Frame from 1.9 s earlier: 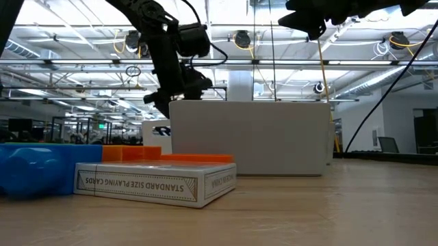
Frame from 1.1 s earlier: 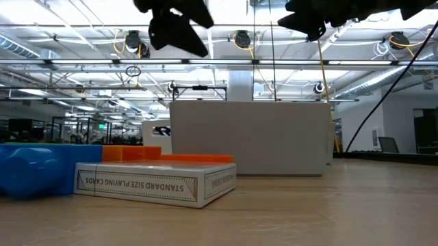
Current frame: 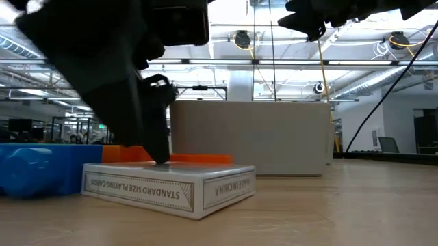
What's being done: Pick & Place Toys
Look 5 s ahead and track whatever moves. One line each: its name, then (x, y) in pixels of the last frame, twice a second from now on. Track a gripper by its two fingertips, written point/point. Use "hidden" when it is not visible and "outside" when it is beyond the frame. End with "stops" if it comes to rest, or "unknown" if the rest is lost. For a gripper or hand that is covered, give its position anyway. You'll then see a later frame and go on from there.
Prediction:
white playing card box: (170, 187) (174, 189) (174, 189) (178, 189) (180, 187) (141, 198) (132, 200) (134, 193) (136, 186) (138, 182) (138, 182)
hollow orange toy block: (131, 162) (129, 163) (129, 163) (129, 163) (129, 163) (129, 163) (128, 163) (128, 163) (127, 163) (123, 162) (115, 162)
robot's left gripper: (146, 167)/(107, 146) (190, 109)/(139, 57) (158, 128)/(87, 113) (176, 158)/(138, 164) (167, 165)/(161, 157) (77, 188)/(64, 158) (121, 178)/(99, 158) (121, 176)/(87, 139) (136, 158)/(106, 130) (160, 136)/(115, 128) (154, 165)/(101, 168)

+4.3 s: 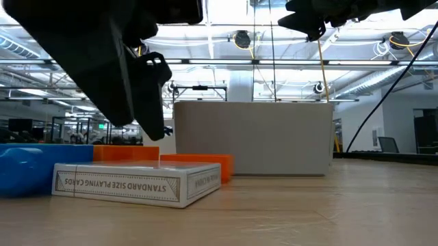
white playing card box: (138, 182) (138, 182) (137, 181) (135, 177) (168, 83) (197, 12) (181, 83) hidden hidden hidden hidden
hollow orange toy block: (126, 163) (118, 162) (111, 162) (107, 161) stops
robot's left gripper: (160, 134)/(124, 115) (156, 157)/(107, 157) (143, 177)/(85, 189) (142, 181)/(90, 201) (184, 94)/(149, 70) (196, 10)/outside (178, 103)/(198, 101) (185, 119)/(206, 114) (177, 94)/(195, 85) (90, 109)/(108, 107) (20, 150)/(38, 157)

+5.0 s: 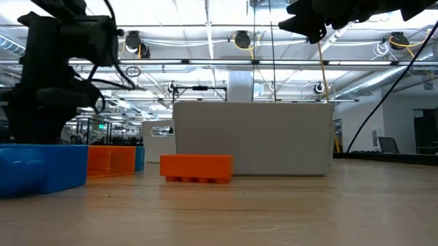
red toy block: hidden hidden (67, 143) (134, 81) (218, 2) (237, 12) (246, 16) (246, 17) (258, 53) (268, 81) hidden
robot's left gripper: (20, 150)/(38, 157) (41, 153)/(51, 156) (52, 153)/(53, 153) (138, 84)/(139, 84) (222, 9)/(222, 9) (247, 23)/(247, 23) (246, 28)/(246, 27) (245, 31)/(246, 26) (217, 16)/(222, 1) (207, 53)/(217, 42) (206, 57)/(216, 46)
robot's right gripper: (288, 10)/(281, 24) (288, 10)/(281, 24) (288, 10)/(281, 24) (288, 10)/(281, 24) (284, 8)/(277, 22) outside/(253, 20) outside/(236, 15) outside/(239, 7) (262, 14)/(259, 22) (259, 102)/(262, 103) (255, 108)/(262, 111)

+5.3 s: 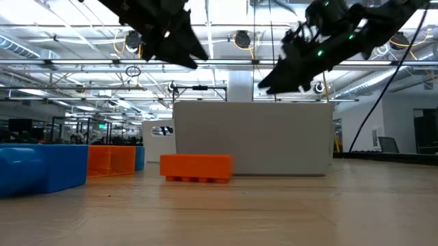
small dark blue toy block: hidden hidden hidden hidden hidden hidden hidden hidden (145, 93) (228, 21) (246, 16)
robot's left gripper: (199, 69)/(208, 60) (126, 114)/(136, 107) (123, 111)/(136, 103) (124, 140)/(133, 144) (112, 141)/(120, 148) (112, 130)/(113, 133) (127, 148)/(114, 158) (122, 162)/(116, 168) (161, 94)/(161, 92) (242, 29)/(247, 23) (254, 16)/(258, 8)
robot's right gripper: (263, 85)/(270, 92) (276, 57)/(279, 67) (275, 56)/(278, 67) (276, 57)/(279, 67) (276, 57)/(279, 67) (276, 57)/(278, 67) (276, 57)/(278, 67) (276, 57)/(278, 67) (276, 57)/(278, 67) (276, 42)/(275, 53) outside/(250, 9)

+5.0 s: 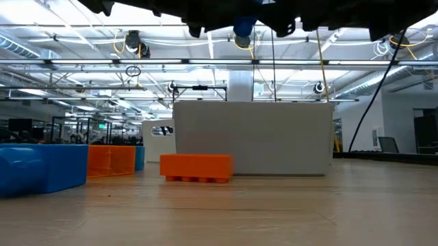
small dark blue toy block: (246, 16) (246, 16) (246, 18) (269, 27) (289, 87) hidden hidden hidden hidden hidden hidden
teal toy block: (130, 159) (130, 159) (130, 159) (130, 159) (130, 159) (130, 159) (130, 159) (130, 159) (130, 159) (130, 159) (142, 156)
robot's left gripper: (254, 16)/(258, 8) (254, 15)/(259, 7) (254, 17)/(260, 3) (252, 26)/(262, 2) (252, 25)/(262, 2) (252, 25)/(261, 2) (252, 25)/(261, 3) (244, 47)/(252, 29) (151, 122)/(152, 113) (124, 139)/(109, 144) (129, 162)/(112, 172)
robot's right gripper: outside/(250, 9) outside/(238, 4) (242, 0)/(239, 6) (262, 13)/(261, 17) (283, 80)/(285, 81) (278, 102)/(281, 104) (273, 106)/(279, 109) (271, 70)/(275, 79) (274, 62)/(276, 72) stops

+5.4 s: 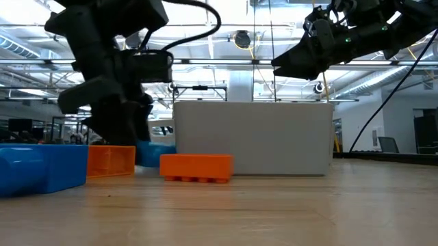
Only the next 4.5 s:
teal toy block: (151, 154) (155, 156) (159, 158) (163, 159) (140, 105) (203, 49) (212, 37) (219, 31) (220, 29) (245, 51)
grey plastic bin: (253, 138) (257, 138) (261, 138) (266, 138) stops
robot's left gripper: (152, 155)/(142, 162) (158, 160)/(150, 168) (160, 173)/(159, 181) (145, 179)/(142, 183) (142, 106)/(141, 104) (207, 44)/(207, 46) (216, 34)/(216, 35) (221, 28)/(220, 28) (220, 29)/(220, 29) (221, 30)/(222, 26)
robot's right gripper: (275, 62)/(276, 72) (275, 62)/(276, 72) (275, 62)/(276, 72) (275, 62)/(276, 72) (274, 62)/(276, 72) (268, 49)/(265, 70) (248, 36)/(240, 63) (228, 7)/(214, 42) (219, 13)/(214, 26) (238, 36)/(235, 46)

